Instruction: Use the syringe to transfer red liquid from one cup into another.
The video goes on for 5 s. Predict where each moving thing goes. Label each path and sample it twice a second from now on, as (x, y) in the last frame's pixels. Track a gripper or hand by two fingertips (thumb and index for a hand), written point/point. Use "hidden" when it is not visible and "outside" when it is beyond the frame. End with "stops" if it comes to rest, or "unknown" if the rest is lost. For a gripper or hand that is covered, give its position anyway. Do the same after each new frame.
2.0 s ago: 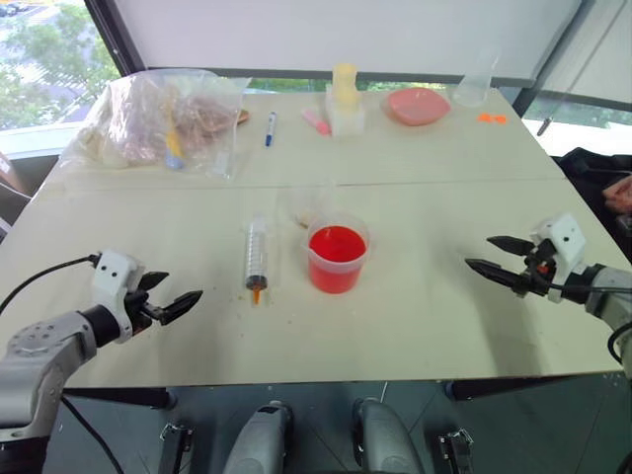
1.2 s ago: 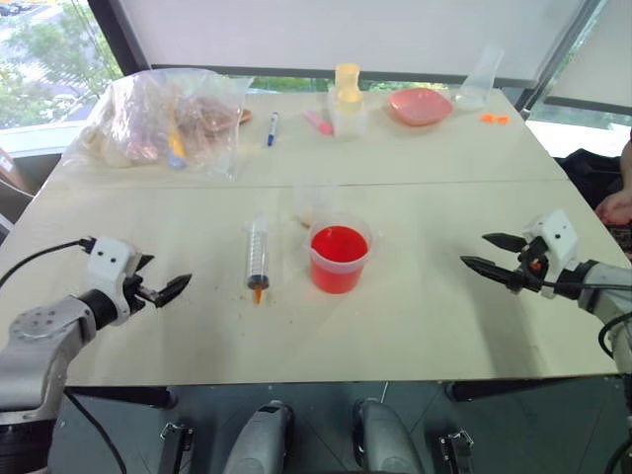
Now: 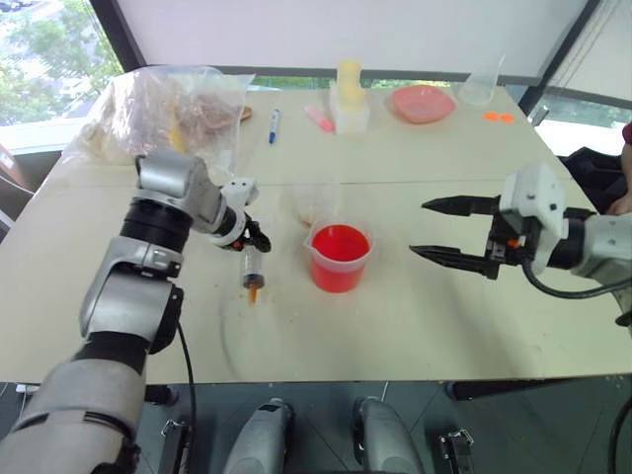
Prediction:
clear syringe with orange tip: (254, 257) (286, 193) (349, 112) (361, 181) (366, 194) (363, 191) (361, 184) (351, 171) (334, 97) (328, 104) (328, 114)
left gripper: (269, 250)/(248, 243) (305, 182)/(290, 176) (368, 119)/(344, 105) (378, 188)/(355, 169) (383, 202)/(360, 181) (381, 199)/(357, 179) (376, 199)/(354, 179) (365, 184)/(343, 170) (351, 107)/(327, 92) (343, 117)/(321, 101) (343, 126)/(322, 110)
right gripper: (409, 247)/(421, 205) (423, 222)/(443, 184) (458, 105)/(501, 67) (409, 112)/(445, 67) (380, 132)/(411, 89) (376, 127)/(380, 119) (377, 112)/(381, 104) (412, 167)/(439, 131) (441, 109)/(477, 76) (408, 83)/(438, 54) (378, 72)/(396, 53)

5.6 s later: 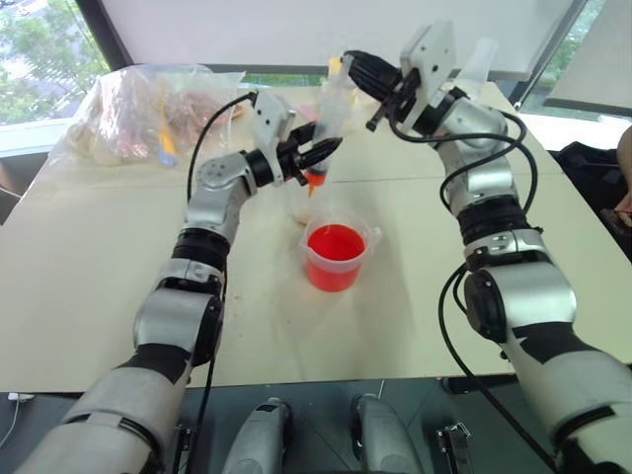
clear syringe with orange tip: (329, 125) (323, 111) (318, 92) (320, 105) (319, 120) (318, 132) (317, 134) (316, 136) (305, 139) (253, 149) (201, 186)
left gripper: (343, 138)/(323, 121) (338, 122)/(317, 106) (334, 101)/(311, 87) (335, 114)/(312, 99) (333, 130)/(312, 114) (332, 143)/(311, 125) (331, 144)/(310, 125) (330, 144)/(310, 125) (320, 145)/(300, 127) (269, 148)/(253, 137) (218, 178)/(206, 170)
right gripper: (341, 59)/(346, 52) (337, 74)/(340, 68) (332, 94)/(335, 88) (334, 90)/(351, 65) (333, 83)/(358, 44) (333, 78)/(350, 42) (329, 80)/(340, 55) (324, 81)/(331, 68) (325, 92)/(329, 81) (337, 152)/(347, 120) (338, 236)/(340, 184)
human hand: (615, 209)/(627, 225) (611, 207)/(625, 224) (605, 203)/(621, 221) stops

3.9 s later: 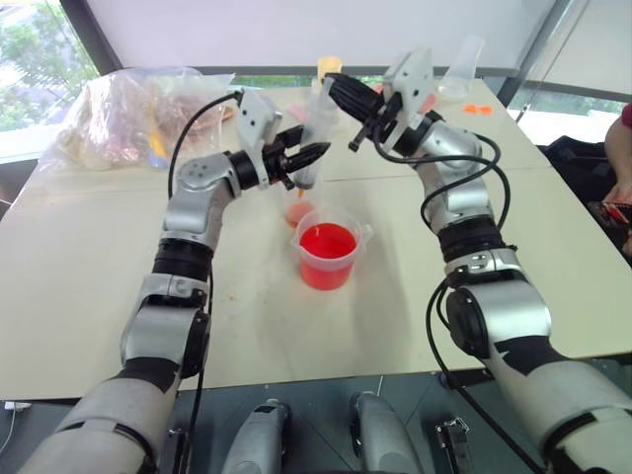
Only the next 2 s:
clear syringe with orange tip: (315, 137) (264, 147) (212, 156) (222, 216) (249, 253)
left gripper: (330, 144)/(309, 125) (279, 148)/(263, 135) (228, 151)/(216, 144) (235, 202)/(222, 195) (256, 232)/(242, 226)
right gripper: (322, 80)/(326, 73) (335, 140)/(343, 113) (348, 200)/(360, 152) (333, 251)/(335, 202) (327, 269)/(330, 225)

